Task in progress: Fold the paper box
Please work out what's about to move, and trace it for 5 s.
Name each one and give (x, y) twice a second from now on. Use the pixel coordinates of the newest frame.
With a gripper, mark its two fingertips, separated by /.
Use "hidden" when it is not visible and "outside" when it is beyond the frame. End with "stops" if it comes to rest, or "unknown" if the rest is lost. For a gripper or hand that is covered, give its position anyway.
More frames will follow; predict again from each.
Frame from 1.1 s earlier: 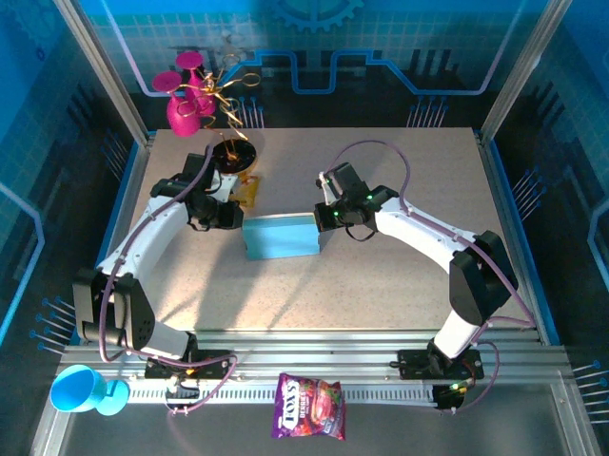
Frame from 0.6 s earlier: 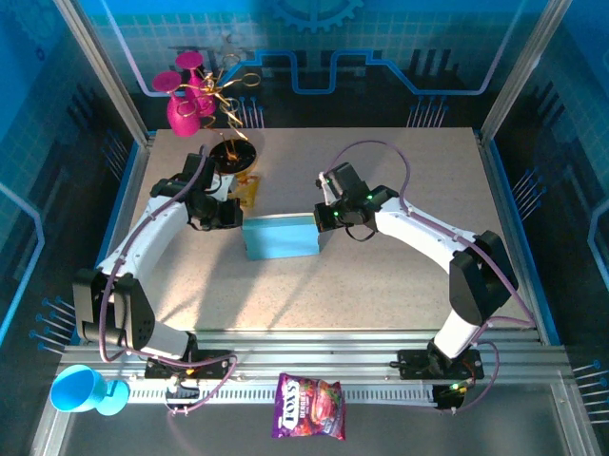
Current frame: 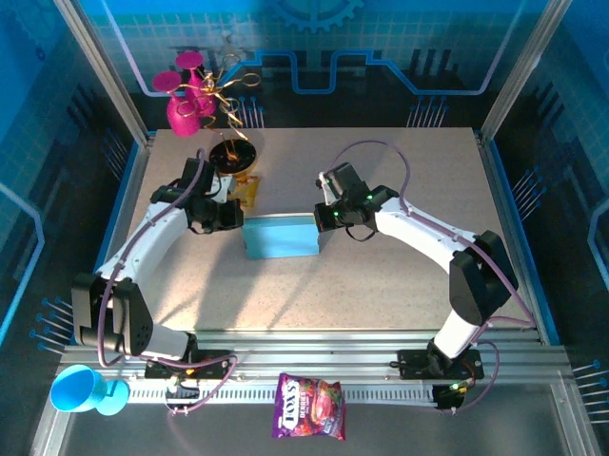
robot's left gripper: (241, 222)/(242, 222) (240, 225)/(241, 225) (241, 226)/(241, 226) (241, 227)/(241, 227) (242, 227)/(242, 227) (244, 228)/(245, 228) (245, 230)/(245, 230) (244, 230)/(245, 230) (244, 232)/(244, 232) (241, 237)/(244, 236) (233, 252)/(250, 245)
robot's right gripper: (319, 220)/(319, 220) (319, 220)/(319, 220) (319, 220)/(319, 220) (317, 227)/(324, 226) (313, 232)/(325, 232) (314, 220)/(332, 226) (320, 208)/(328, 230) (319, 219)/(323, 239) (319, 224)/(321, 239) stops

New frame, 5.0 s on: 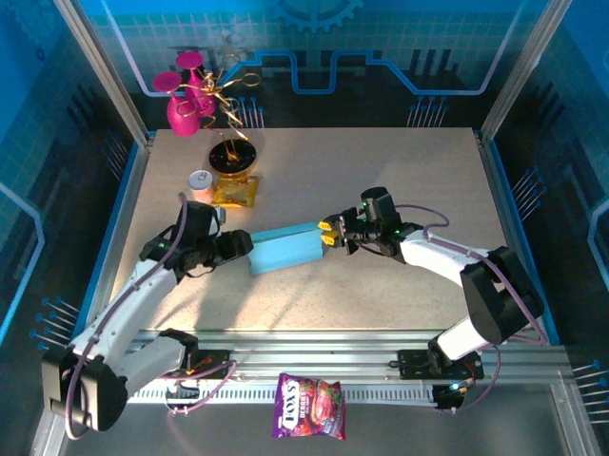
light blue paper box: (285, 247) (283, 248) (283, 248) (283, 248) (283, 248) (294, 253) (306, 259) (310, 261) stops
robot's left gripper: (233, 251)/(250, 245) (237, 252)/(248, 236) (242, 252)/(246, 242) (242, 249)/(245, 243) (240, 245)/(242, 239) (249, 243)/(250, 242) (267, 281)/(269, 278) (217, 241)/(235, 214) (181, 245)/(214, 235) (192, 219)/(224, 216) (195, 210)/(227, 208)
robot's right gripper: (321, 228)/(322, 235) (318, 230)/(320, 237) (318, 230)/(320, 237) (318, 230)/(320, 237) (318, 231)/(320, 237) (324, 228)/(327, 234) (351, 269)/(360, 276) (394, 208)/(427, 220) (394, 232)/(427, 227) (399, 225)/(432, 222) (398, 207)/(431, 204)

